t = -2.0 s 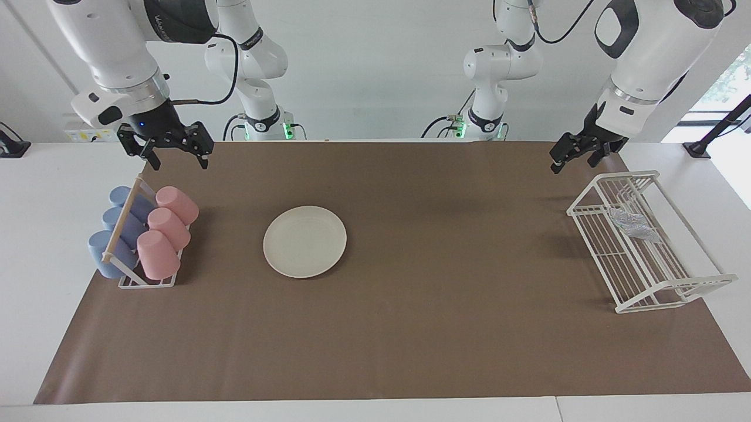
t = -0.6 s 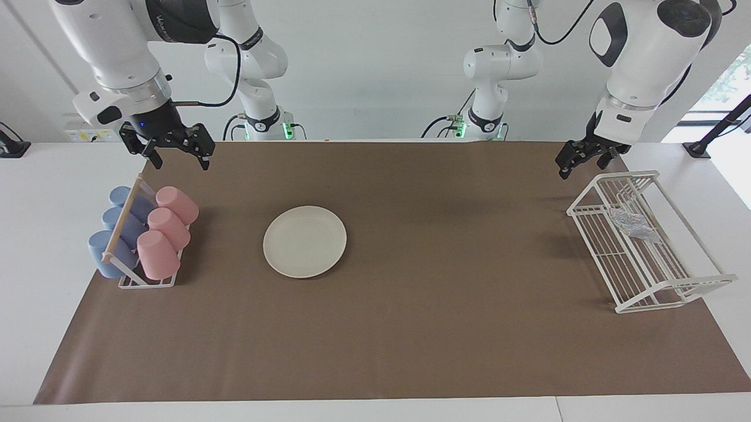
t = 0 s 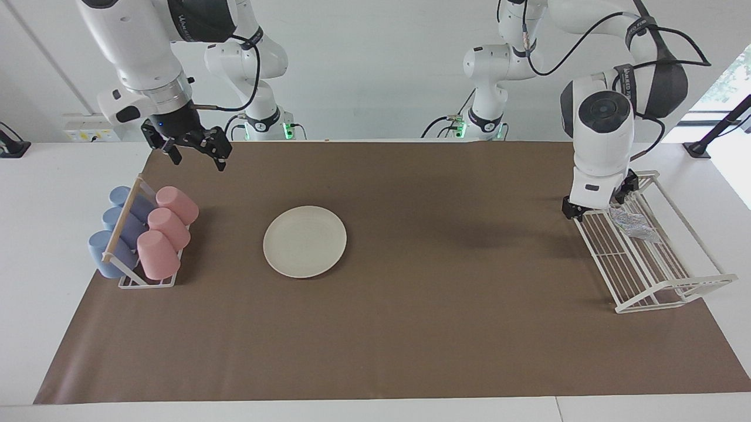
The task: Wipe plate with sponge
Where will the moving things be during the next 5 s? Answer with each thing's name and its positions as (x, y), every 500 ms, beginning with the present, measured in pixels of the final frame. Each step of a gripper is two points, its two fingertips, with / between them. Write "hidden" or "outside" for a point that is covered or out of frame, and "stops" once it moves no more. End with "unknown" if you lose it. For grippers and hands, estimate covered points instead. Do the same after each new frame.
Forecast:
silvery mesh sponge: (635, 225) (635, 225) (635, 225) (636, 227) (626, 226) (597, 221) (543, 210) (483, 192) (455, 181) (420, 168) (414, 166)
robot's left gripper: (581, 217)/(618, 200) (605, 230)/(644, 212) (611, 235)/(649, 216) (622, 232)/(635, 225) (635, 226)/(638, 225) (594, 218)/(596, 217) (529, 209)/(530, 208) (480, 191)/(480, 191) (447, 173)/(447, 174) (422, 164)/(422, 165) (419, 162)/(419, 164)
robot's right gripper: (180, 162)/(221, 168) (224, 155)/(260, 168) (260, 152)/(291, 168) (287, 146)/(314, 164) (321, 148)/(343, 169) (360, 152)/(379, 176) (365, 148)/(387, 172) (366, 147)/(386, 172) (378, 151)/(396, 175) (388, 155)/(407, 179) (390, 151)/(407, 174)

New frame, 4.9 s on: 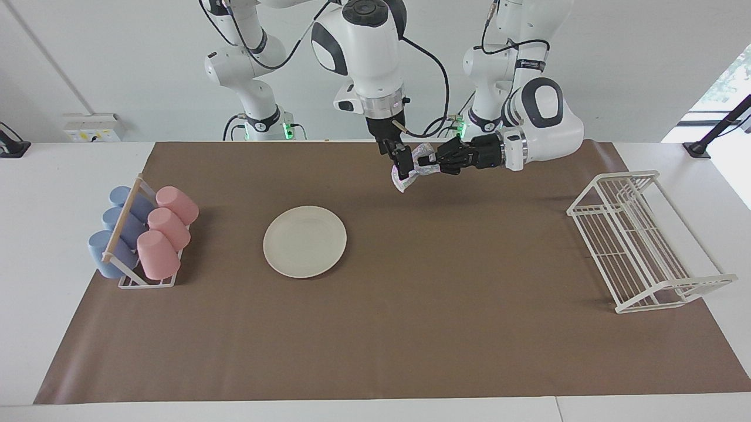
silvery mesh sponge: (414, 166) (413, 166) (412, 166) (412, 166) (412, 166) (412, 165) (384, 181) (348, 215) (331, 222) (316, 230) (301, 237)
robot's left gripper: (419, 162)/(419, 164) (418, 163)/(419, 164) (418, 163)/(418, 164) (418, 163)/(418, 164) (418, 162)/(418, 164) (419, 158)/(419, 165) (424, 149)/(425, 169) (429, 153)/(430, 173) (439, 171)/(446, 187) (464, 185)/(483, 195) (502, 171)/(532, 177)
robot's right gripper: (388, 151)/(406, 175) (393, 154)/(410, 176) (395, 157)/(410, 178) (404, 160)/(414, 176) (410, 167)/(412, 171) (410, 166)/(412, 169) (381, 183)/(383, 185) (346, 215)/(347, 217) (329, 221)/(330, 223) (317, 230)/(318, 232) (292, 239)/(294, 241)

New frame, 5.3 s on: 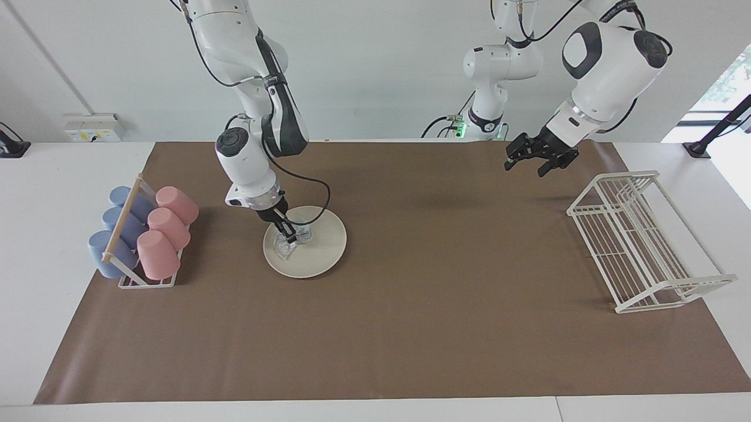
silvery mesh sponge: (292, 240) (311, 234) (309, 236) (295, 241) (319, 232) (339, 215) (349, 198) (373, 172) (377, 168) (377, 168) (385, 164)
robot's left gripper: (520, 160)/(554, 165) (525, 157)/(560, 161) (526, 157)/(560, 161) (526, 157)/(561, 160) (531, 157)/(565, 160) (531, 157)/(565, 160) (533, 157)/(567, 160) (524, 154)/(557, 159) (494, 143)/(514, 156) (446, 140)/(457, 160) (403, 144)/(414, 167)
robot's right gripper: (291, 240)/(292, 242) (317, 232)/(319, 234) (310, 234)/(312, 237) (293, 240)/(294, 242) (327, 228)/(329, 230) (344, 218)/(345, 220) (355, 184)/(357, 186) (375, 169)/(375, 171) (374, 169)/(375, 171) (374, 169)/(375, 172) (383, 165)/(384, 167)

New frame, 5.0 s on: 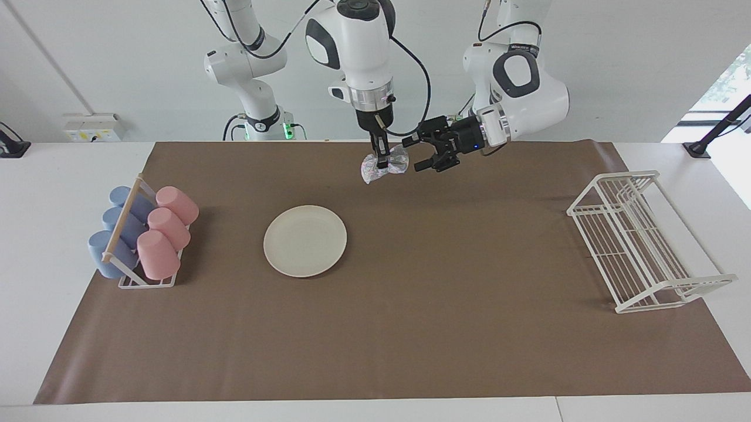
silvery mesh sponge: (385, 164) (391, 163) (391, 164) (391, 164) (393, 164) (406, 171) (434, 184) (483, 192) (560, 193) (614, 190) (647, 208)
robot's left gripper: (407, 144)/(417, 167) (401, 148)/(412, 171) (401, 148)/(410, 169) (400, 157)/(401, 158) (400, 157)/(401, 158) (412, 162)/(413, 164) (441, 176)/(442, 177) (493, 185)/(495, 185) (561, 181)/(563, 180) (616, 175)/(619, 174) (638, 197)/(640, 196)
robot's right gripper: (382, 165)/(382, 168) (388, 163)/(389, 166) (388, 164)/(388, 166) (388, 164)/(388, 167) (385, 164)/(387, 169) (341, 167)/(361, 187) (277, 167)/(306, 182) (245, 170)/(282, 176) (233, 168)/(272, 171) (214, 169)/(254, 170) (202, 169)/(242, 169)

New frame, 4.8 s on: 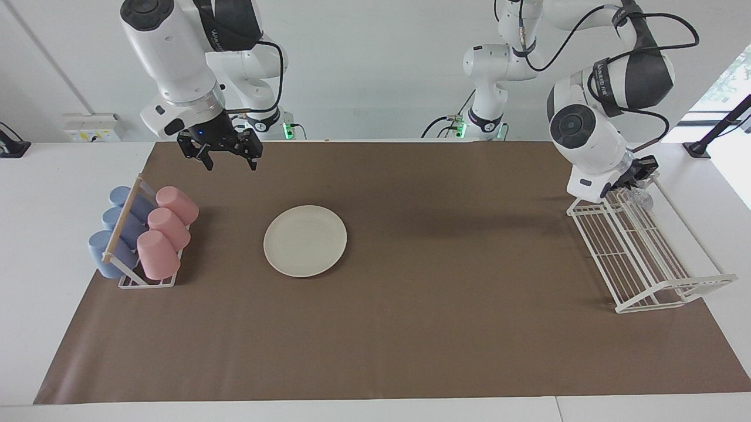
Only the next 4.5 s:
silvery mesh sponge: (640, 197) (656, 224) (655, 231) (652, 231) (648, 232) stops
robot's left gripper: (634, 187)/(637, 186) (652, 217)/(654, 216) (644, 224)/(646, 223) (638, 225)/(640, 224) (634, 226)/(637, 225) (615, 232)/(644, 218) (600, 233)/(637, 214) (579, 224)/(614, 205) (563, 163)/(599, 154) (551, 158)/(585, 152)
robot's right gripper: (211, 168)/(251, 168) (204, 169)/(244, 169) (188, 170)/(229, 169) (180, 170)/(221, 168) stops

